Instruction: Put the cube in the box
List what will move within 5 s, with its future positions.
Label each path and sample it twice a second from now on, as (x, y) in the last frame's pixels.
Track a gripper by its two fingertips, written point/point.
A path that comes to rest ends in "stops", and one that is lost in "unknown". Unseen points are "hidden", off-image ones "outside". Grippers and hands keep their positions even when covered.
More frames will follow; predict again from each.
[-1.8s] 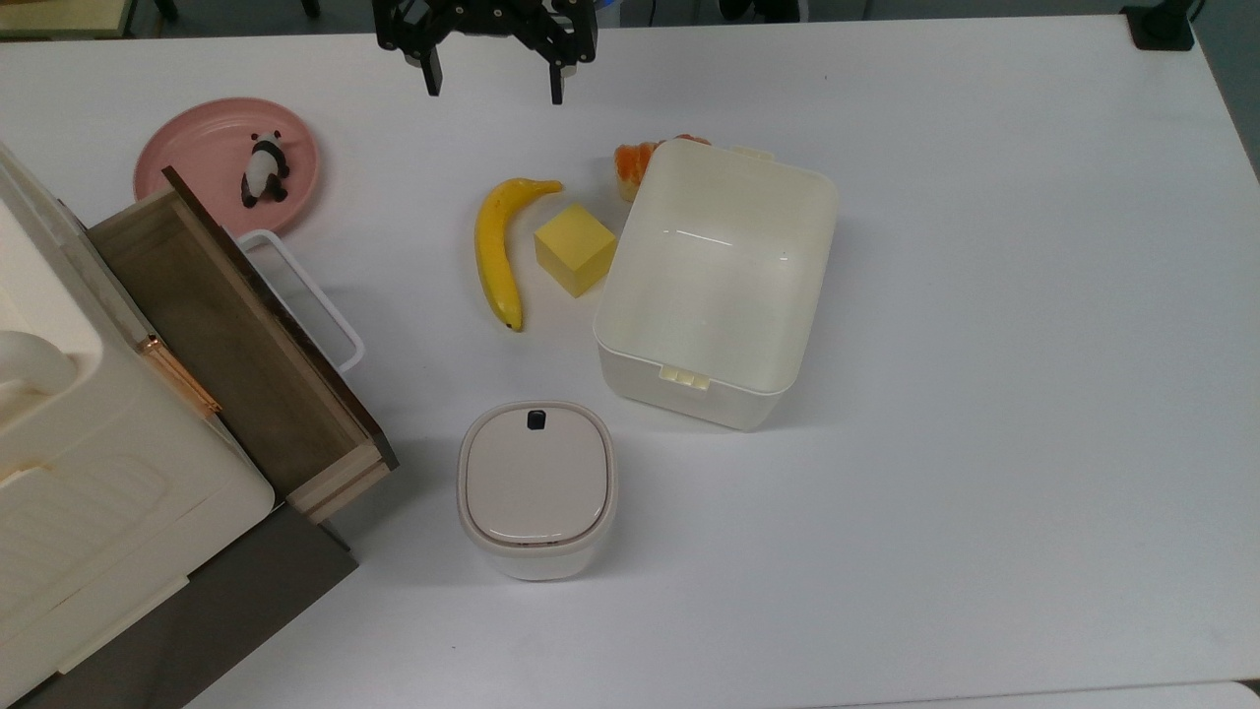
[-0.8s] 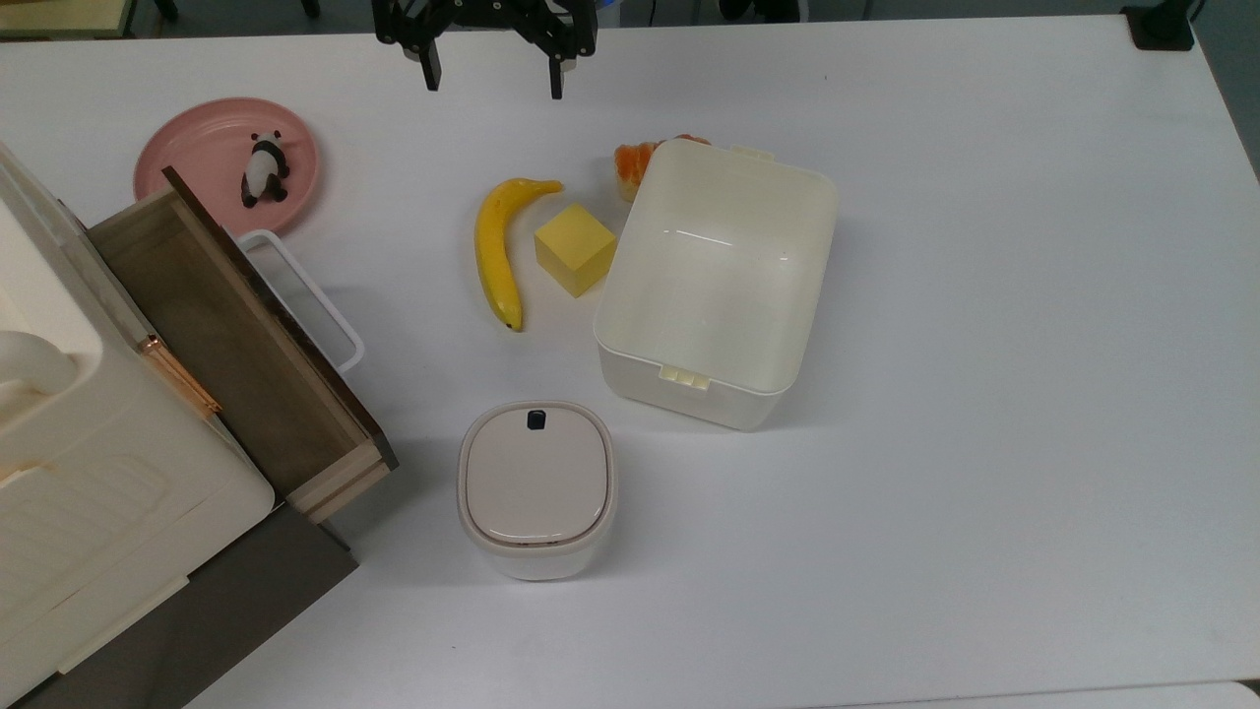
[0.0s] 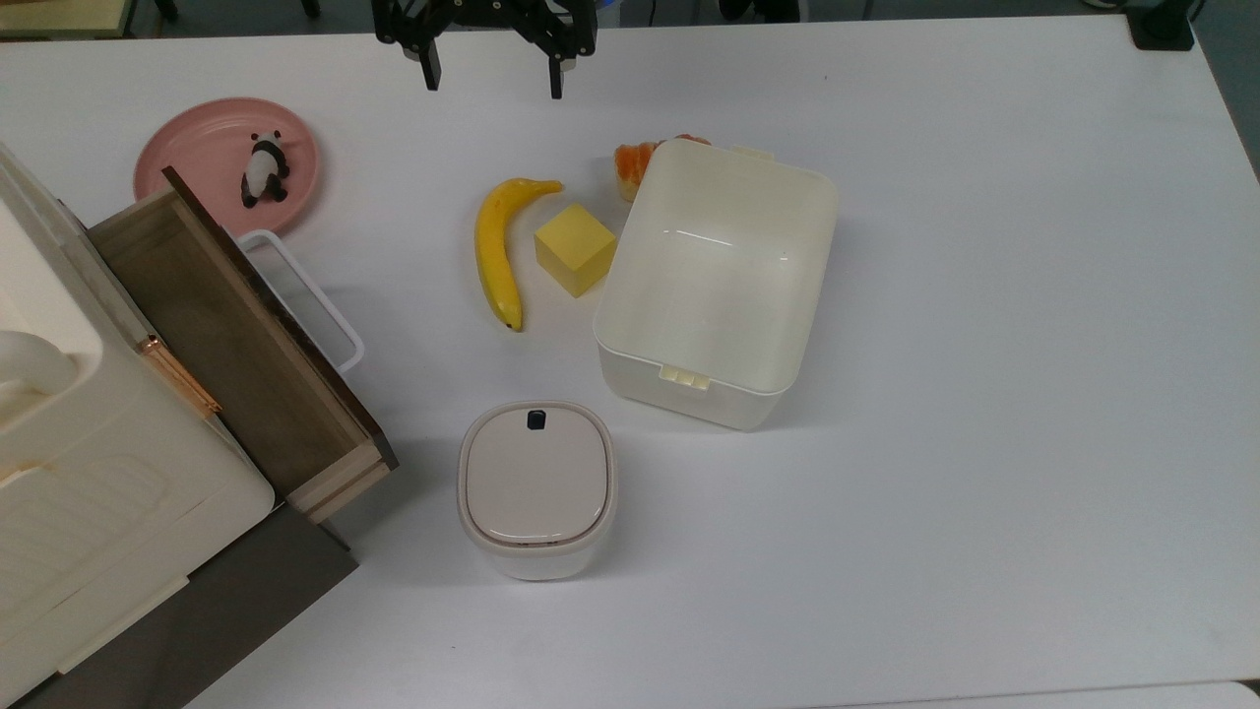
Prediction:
gripper: (439, 83)/(550, 88) (439, 83)/(550, 88) (432, 100)/(529, 66) (440, 128)/(510, 69) (467, 198)/(521, 137) (490, 219)/(534, 157) (518, 230)/(556, 167) (543, 249)/(578, 184) (552, 262)/(585, 198) (558, 266)/(590, 201) (561, 276)/(593, 212)

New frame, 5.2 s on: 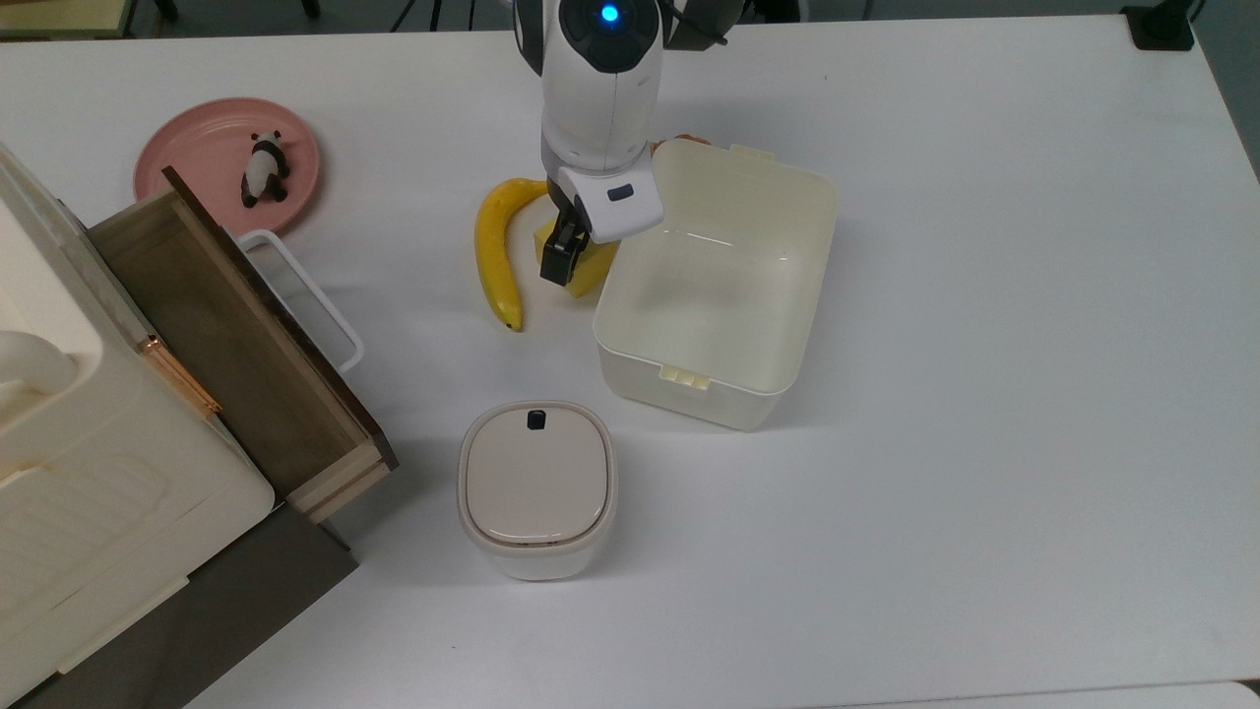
yellow cube: (575, 250) (575, 251) (574, 254) (568, 250) (550, 209) (542, 200) (559, 199) (626, 193) (693, 191) (684, 319) (667, 325)
gripper: (564, 279)/(595, 214) (559, 282)/(586, 221) (561, 276)/(578, 237) (557, 274)/(574, 235) (531, 227)/(554, 186) (522, 213)/(546, 173) (539, 212)/(565, 171) (606, 203)/(628, 163) (675, 205)/(696, 157) (673, 209)/(707, 140) (631, 191)/(682, 127)

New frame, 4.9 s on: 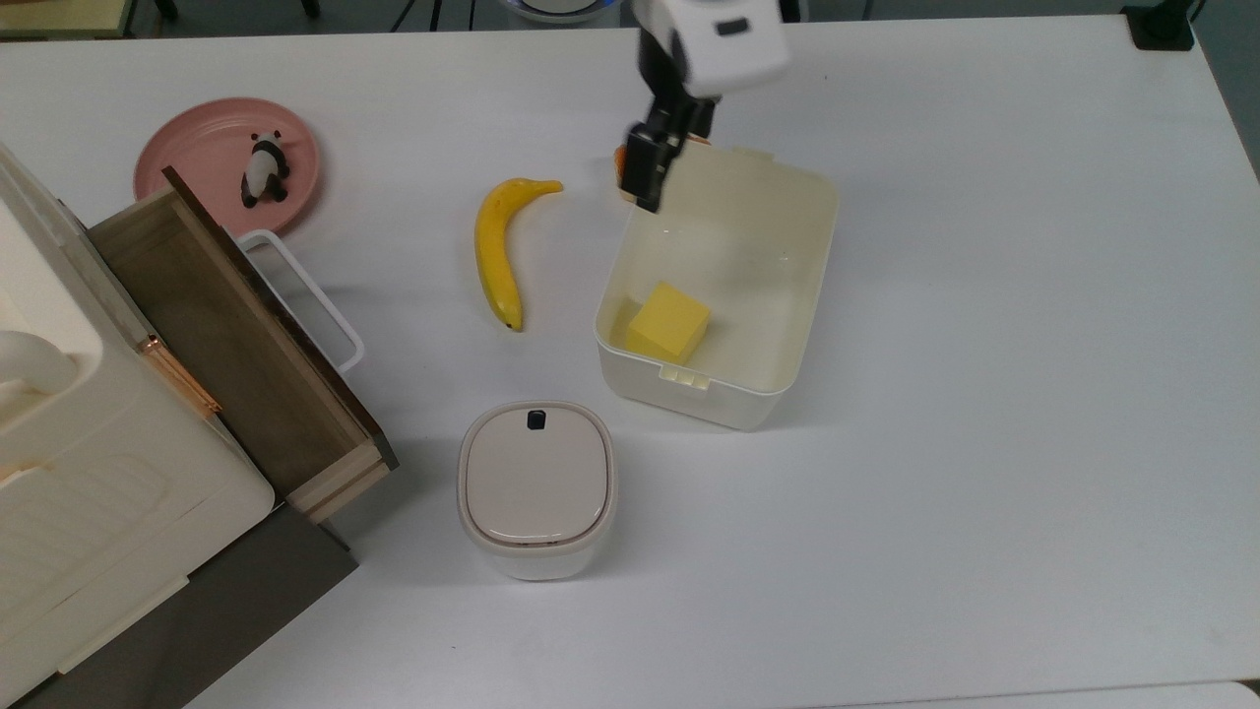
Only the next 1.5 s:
gripper: (649, 200)/(693, 134) (535, 137)/(622, 95) (513, 123)/(619, 112) (493, 112)/(597, 126)

